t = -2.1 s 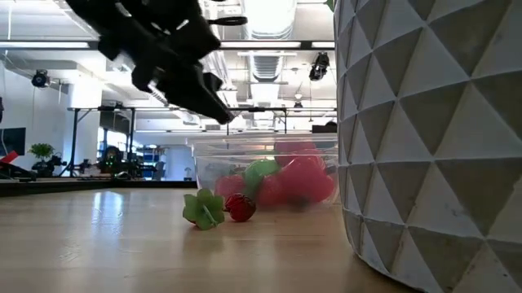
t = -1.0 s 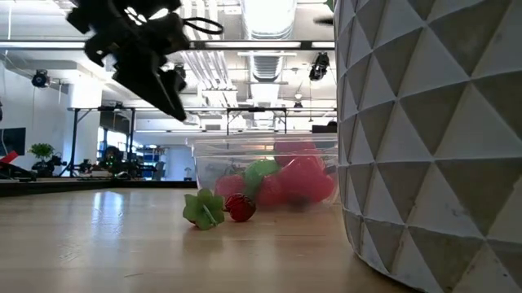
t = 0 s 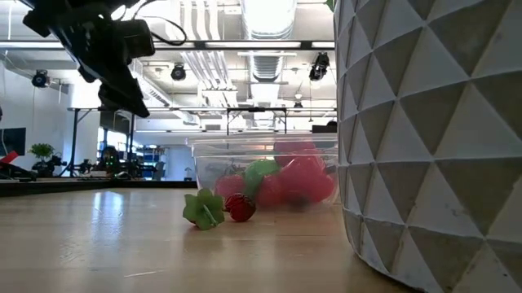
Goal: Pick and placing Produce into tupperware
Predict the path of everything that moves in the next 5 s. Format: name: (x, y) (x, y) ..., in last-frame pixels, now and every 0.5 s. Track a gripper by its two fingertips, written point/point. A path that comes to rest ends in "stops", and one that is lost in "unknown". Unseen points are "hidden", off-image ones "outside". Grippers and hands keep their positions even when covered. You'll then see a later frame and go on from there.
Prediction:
clear plastic tupperware: (270, 173) (270, 173) (270, 173) (270, 173) (270, 173) (270, 173) (271, 173) (273, 173) (275, 173) (278, 173) (281, 173)
robot's left gripper: (147, 113)/(142, 98) (134, 126)/(136, 108) (132, 130)/(126, 116) (134, 130)/(122, 119) (128, 140)/(114, 130) (122, 148)/(108, 139) stops
robot's right gripper: outside (300, 26)/(302, 75) (263, 63)/(271, 97) (247, 124)/(261, 144) (225, 153)/(214, 162) (217, 164)/(218, 170) (223, 193)/(232, 199) (231, 211)/(240, 210) (227, 220)/(239, 218) (236, 234)/(250, 228) (219, 215)/(237, 213)

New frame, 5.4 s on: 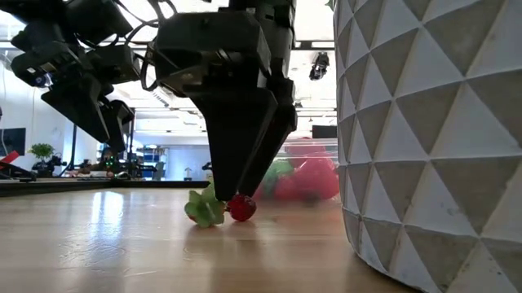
small dark red berry: (241, 208) (241, 208) (241, 208) (241, 208) (244, 206) (211, 146) hidden hidden hidden hidden hidden
strawberry with broad green cap: (204, 208) (200, 208) (196, 208) stops
robot's left gripper: (123, 147)/(108, 139) (123, 147)/(108, 139) (123, 147)/(108, 139) (123, 147)/(108, 139) (123, 147)/(108, 139) (123, 147)/(108, 139) (123, 147)/(108, 139) (123, 147)/(109, 139) (135, 143)/(114, 133) (165, 94)/(130, 76) (200, 162)/(159, 157)
robot's right gripper: (223, 221)/(241, 215) (238, 237)/(249, 229) (230, 239)/(242, 229) (228, 237)/(236, 231) (229, 231)/(232, 229) (201, 175)/(206, 176) (275, 128)/(279, 128) (250, 134)/(269, 134) (242, 81)/(266, 88) (288, 16)/(315, 29) outside

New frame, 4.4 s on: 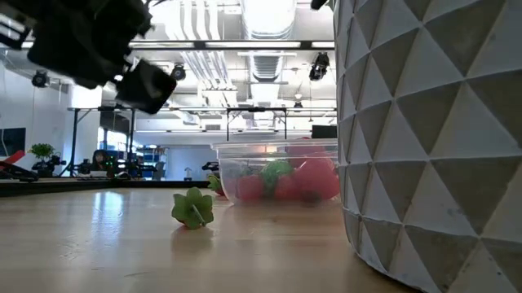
strawberry with broad green cap: (193, 208) (193, 208) (193, 208) (193, 208) (193, 208) (193, 208) (193, 208) (185, 209) (189, 185) (230, 112) (248, 116)
robot's left gripper: (149, 100)/(111, 81) (195, 146)/(156, 139) (214, 181)/(169, 179) (206, 167)/(158, 169) (206, 167)/(156, 177) (214, 166)/(166, 177) (214, 192)/(165, 205) (203, 212)/(150, 227) (194, 211)/(170, 218) (240, 98)/(234, 102) (257, 127)/(257, 128)
robot's right gripper: (284, 21)/(312, 33) outside outside outside outside outside outside outside outside/(372, 0) outside outside

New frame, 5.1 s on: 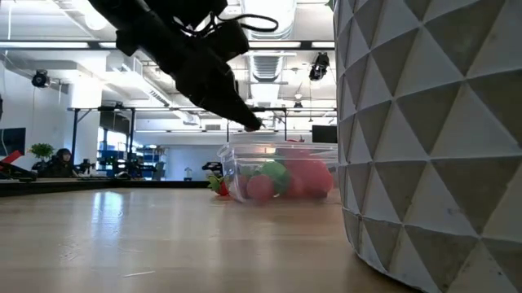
clear plastic tupperware: (283, 173) (283, 173) (283, 173) (283, 173) (282, 172) (278, 172) (274, 172) (268, 172) stops
strawberry with broad green cap: (250, 121) (244, 158) (241, 180) (241, 180) (239, 180) (234, 179) (228, 178) (220, 178) stops
robot's left gripper: (258, 126)/(258, 127) (255, 120)/(258, 118) (207, 112)/(208, 111) (167, 143)/(167, 143) (160, 116)/(160, 116) (164, 134)/(164, 134) (168, 136)/(168, 136) (170, 137)/(170, 137) (186, 132)/(186, 133) (203, 154)/(197, 161) (227, 165)/(223, 170)
robot's right gripper: outside outside/(351, 15) (290, 58)/(292, 59) (302, 117)/(302, 117) (297, 164)/(297, 164) (289, 181)/(289, 181) (281, 181)/(281, 181) (245, 157)/(245, 157) (258, 134)/(261, 134) (301, 102)/(320, 104) (359, 76)/(389, 79)

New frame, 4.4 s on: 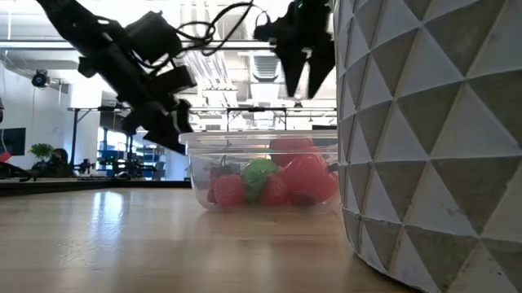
red strawberry with leaves: hidden hidden hidden hidden hidden (237, 113) (236, 127) (232, 149) (230, 167) stops
robot's left gripper: (200, 149)/(195, 154) (223, 164)/(219, 170) (228, 175)/(226, 180) (223, 188)/(222, 192) (224, 187)/(224, 190) (235, 155)/(235, 157) (237, 112)/(233, 104) (239, 122)/(232, 102) (253, 108)/(251, 92) (244, 121)/(245, 109) (243, 120)/(247, 111)
robot's right gripper: (292, 109)/(308, 110) (348, 76)/(377, 78) (389, 90)/(421, 92) (393, 95)/(424, 96) (394, 98)/(426, 99) (393, 99)/(425, 99) (392, 99)/(424, 99) (389, 99)/(421, 101) (390, 100)/(421, 102) (385, 100)/(416, 102) (366, 103)/(394, 106)

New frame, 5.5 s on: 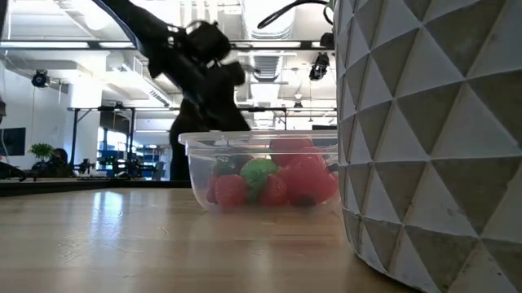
orange: hidden hidden hidden hidden hidden hidden hidden hidden (249, 85) (239, 115) (228, 146)
robot's left gripper: (248, 138)/(249, 131) (254, 169)/(253, 168) (253, 177)/(251, 178) (258, 182)/(257, 183) (258, 193)/(256, 195) (261, 184)/(260, 186) (260, 171)/(259, 172) (255, 130)/(255, 127) (260, 95)/(260, 77) (247, 107)/(248, 86) (239, 115)/(241, 87)
robot's right gripper: (348, 110)/(370, 112) (347, 116)/(370, 117) (349, 119)/(372, 119) (349, 119)/(372, 120) (350, 120)/(372, 120) (350, 121)/(373, 121) (350, 121)/(373, 121) (351, 122)/(374, 123) (350, 121)/(372, 122) (350, 116)/(370, 118) (342, 114)/(360, 116)

